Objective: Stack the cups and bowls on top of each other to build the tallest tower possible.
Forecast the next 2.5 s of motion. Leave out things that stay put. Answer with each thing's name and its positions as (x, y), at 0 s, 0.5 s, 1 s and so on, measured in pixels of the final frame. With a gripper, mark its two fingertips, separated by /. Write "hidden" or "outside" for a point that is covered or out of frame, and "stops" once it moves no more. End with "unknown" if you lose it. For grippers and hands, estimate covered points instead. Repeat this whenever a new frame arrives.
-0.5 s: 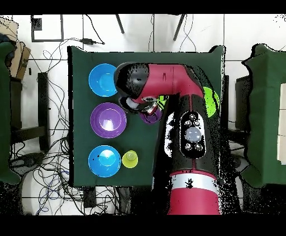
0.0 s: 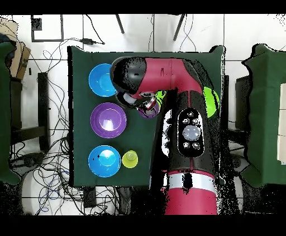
purple cup: (149, 108) (151, 97) (152, 87) (152, 84) (149, 87) (148, 88)
gripper: (146, 105)/(146, 105) (148, 93)/(148, 93) (150, 82)/(150, 82) (149, 80)/(149, 80) (146, 83)/(146, 83) (145, 84)/(145, 84)

